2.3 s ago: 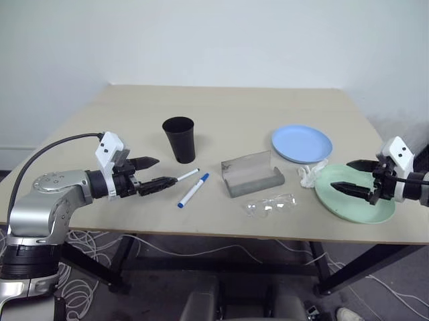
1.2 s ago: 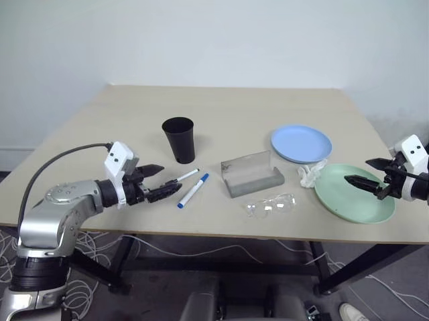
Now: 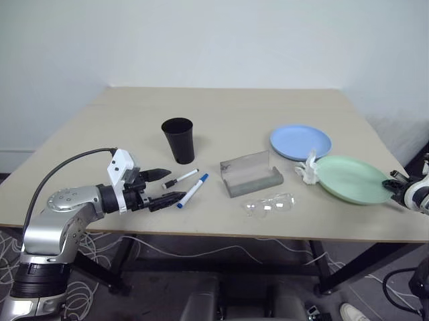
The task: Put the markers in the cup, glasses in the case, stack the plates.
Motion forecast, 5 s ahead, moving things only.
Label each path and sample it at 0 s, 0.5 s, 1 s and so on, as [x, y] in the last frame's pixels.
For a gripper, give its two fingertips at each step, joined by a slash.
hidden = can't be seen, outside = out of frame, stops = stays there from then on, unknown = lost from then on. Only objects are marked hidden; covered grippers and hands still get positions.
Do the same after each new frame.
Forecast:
green plate: [354, 180] [343, 157] [320, 134] [294, 130] [288, 136] [289, 140] stops
crumpled white tissue: [308, 169] [308, 169] [306, 168] [307, 169] [307, 169] [307, 169] [307, 168] [310, 166] [310, 165] [304, 139] [292, 124]
clear glasses: [270, 205] [266, 204] [261, 203] stops
gray glasses case: [251, 175] [246, 175] [241, 175] stops
blue-capped marker: [193, 191] [189, 192] [184, 193] stops
black-capped marker: [181, 179] [176, 180] [171, 182] stops
right gripper: [383, 182]/[382, 185] [370, 162]/[369, 165] [347, 138]/[347, 141] [322, 132]/[321, 136] [311, 126]/[312, 135] [311, 128]/[300, 146] [313, 144]/[296, 166] [311, 158]/[302, 171] [308, 165]/[304, 169] [301, 139]/[296, 143] [289, 126]/[286, 130]

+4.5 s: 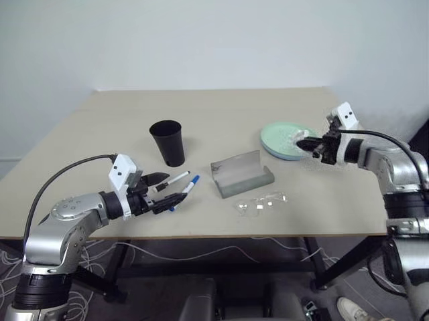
green plate: [290, 140] [290, 140] [290, 140] [290, 140] [296, 140] [300, 140] stops
crumpled white tissue: [304, 139] [292, 124] [286, 138] [284, 144] [289, 145] [293, 145] stops
black-capped marker: [171, 182] [171, 182] [171, 182] hidden hidden hidden hidden [180, 179] stops
left gripper: [170, 175]/[188, 194] [171, 173]/[188, 191] [178, 164]/[195, 184] [204, 154]/[221, 177] [240, 163]/[252, 187] [257, 173]/[265, 198] [263, 177]/[270, 202] [268, 181]/[274, 206] [269, 186]/[274, 205] [269, 193]/[271, 202] [269, 197]/[270, 200]
right gripper: [301, 139]/[296, 143] [289, 126]/[286, 130] [304, 113]/[287, 124] [317, 122]/[300, 143] [323, 140]/[311, 165] [326, 146]/[313, 171] [329, 148]/[315, 172] stops

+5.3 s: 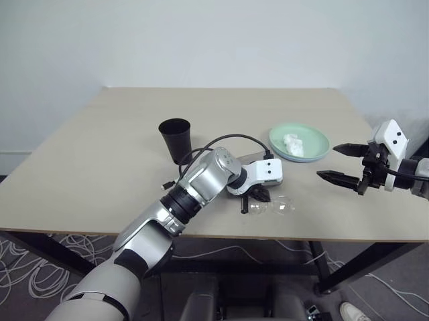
clear glasses: [269, 205] [270, 205] [270, 205] [270, 205] [272, 205] [275, 202] [269, 181] [251, 161] [254, 176] [254, 181] [254, 182]
left gripper: [269, 198]/[271, 201] [270, 196]/[271, 199] [268, 190]/[269, 193] [270, 186]/[273, 198] [273, 190]/[276, 202] [274, 196]/[276, 199] [267, 177]/[269, 181] [251, 156]/[252, 158] [255, 168]/[256, 171] [255, 166]/[258, 174] [251, 133]/[258, 150]

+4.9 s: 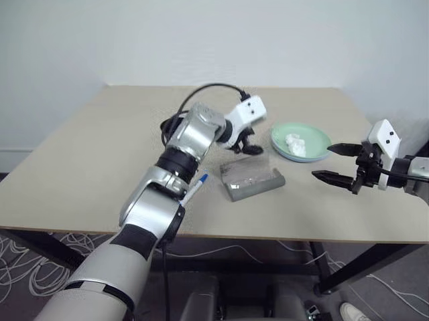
gray glasses case: [251, 177] [253, 177] [257, 183] stops
blue-capped marker: [192, 191] [194, 191] [194, 191] [194, 191] [194, 191] [194, 191] [194, 191] [199, 188] [205, 107] [190, 88] [180, 104]
left gripper: [255, 130]/[263, 151] [236, 144]/[239, 148] [246, 166]/[248, 170] [235, 172]/[242, 180] [204, 159]/[220, 177] [196, 172]/[214, 188] [195, 180]/[212, 193] [206, 182]/[210, 184] [209, 99]/[213, 102] [191, 78]/[196, 80] [180, 91]/[186, 93]
right gripper: [326, 148]/[311, 173] [324, 147]/[308, 172] [323, 148]/[307, 172] [319, 148]/[305, 173] [316, 148]/[302, 173] [312, 145]/[299, 170] [309, 145]/[297, 169] stops

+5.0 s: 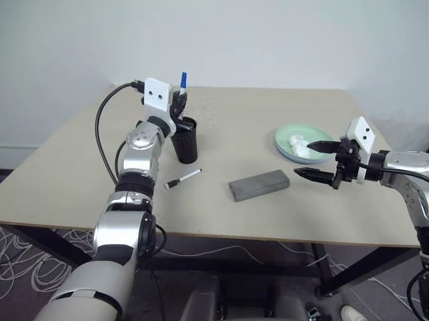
blue-capped marker: [180, 104] [184, 138] hidden hidden [177, 144] [177, 144] [177, 144] [178, 144] [180, 143] [182, 140] [184, 138]
black-capped marker: [182, 179] [182, 179] [182, 179] [181, 179] [181, 179] [184, 181] [196, 150] [194, 97] [175, 92] hidden hidden
left gripper: [180, 91]/[186, 93] [186, 95]/[205, 107] [198, 120]/[217, 140] [186, 158]/[201, 175] [185, 166]/[197, 182] [189, 175]/[194, 182] [199, 145]/[202, 149] [196, 91]/[199, 93] [171, 85]/[179, 87] [158, 87]/[176, 92] [133, 83]/[160, 91]
right gripper: [306, 146]/[294, 170] [307, 145]/[294, 170] [307, 144]/[294, 169] [306, 145]/[294, 169] [306, 145]/[294, 170] [307, 147]/[293, 171] [306, 147]/[293, 171] [305, 146]/[292, 170] [304, 146]/[291, 170] [301, 145]/[288, 169] [297, 144]/[284, 169]

